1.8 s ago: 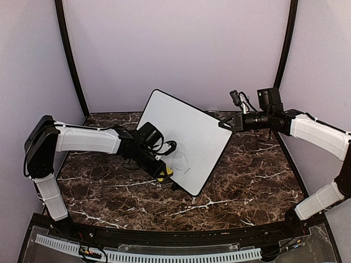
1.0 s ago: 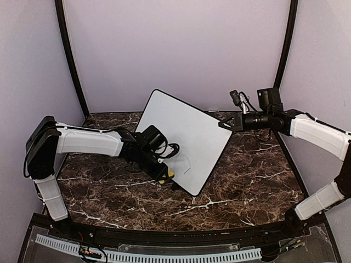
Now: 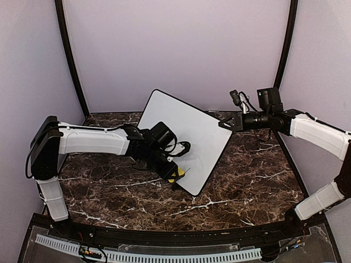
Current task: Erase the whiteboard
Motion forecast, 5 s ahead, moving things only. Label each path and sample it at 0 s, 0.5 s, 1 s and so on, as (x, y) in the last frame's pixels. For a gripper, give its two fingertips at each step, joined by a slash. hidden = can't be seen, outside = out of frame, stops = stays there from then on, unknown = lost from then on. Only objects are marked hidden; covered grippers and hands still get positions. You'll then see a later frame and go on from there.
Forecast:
yellow bone-shaped eraser: (177, 175) (177, 176) (184, 169) (184, 171) (176, 179) (176, 165) (168, 147) (195, 163) (201, 173) (189, 183) (168, 163)
robot's left gripper: (175, 174)/(178, 177) (174, 175)/(177, 178) (180, 169)/(183, 172) (181, 168)/(184, 171) (172, 181)/(175, 183) (177, 156)/(181, 159) (164, 146)/(167, 148) (193, 161)/(196, 164) (197, 171)/(200, 174) (184, 186)/(187, 189) (162, 154)/(166, 156)

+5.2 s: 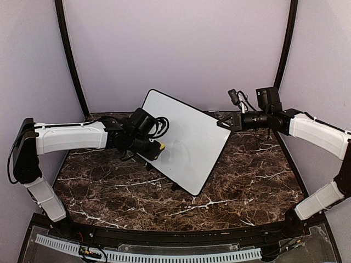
yellow bone-shaped eraser: (159, 151) (151, 157) (144, 163) (136, 163) (125, 159) (118, 159) stops
robot's left gripper: (155, 149)/(159, 152) (142, 160)/(146, 162) (139, 162)/(143, 164) (135, 166)/(139, 168) (122, 159)/(126, 160) (116, 160)/(128, 159) (115, 162)/(128, 159) (108, 143)/(126, 141) (131, 159)/(144, 164) (138, 163)/(148, 169) (143, 164)/(149, 167)
robot's right gripper: (218, 124)/(218, 124) (217, 124)/(218, 124) (215, 129)/(218, 129) (216, 126)/(225, 124) (222, 121)/(233, 120) (226, 119)/(237, 120) (226, 119)/(238, 119) (226, 118)/(238, 119) (227, 118)/(238, 119) (228, 117)/(239, 118) (231, 115)/(243, 116)

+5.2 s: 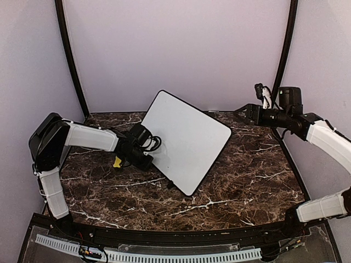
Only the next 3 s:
black-framed whiteboard: (180, 141) (183, 128) (182, 121) stops
robot's left gripper: (147, 165)/(149, 166) (158, 160)/(161, 160) (165, 155)/(168, 155) (161, 157)/(173, 157) (140, 154)/(162, 156) (103, 140)/(123, 140) (99, 138)/(118, 136)
robot's right gripper: (235, 113)/(248, 115) (246, 110)/(261, 114) (246, 111)/(262, 116) (247, 111)/(262, 117) (245, 116)/(260, 122) (250, 123)/(265, 129) (267, 125)/(284, 134)

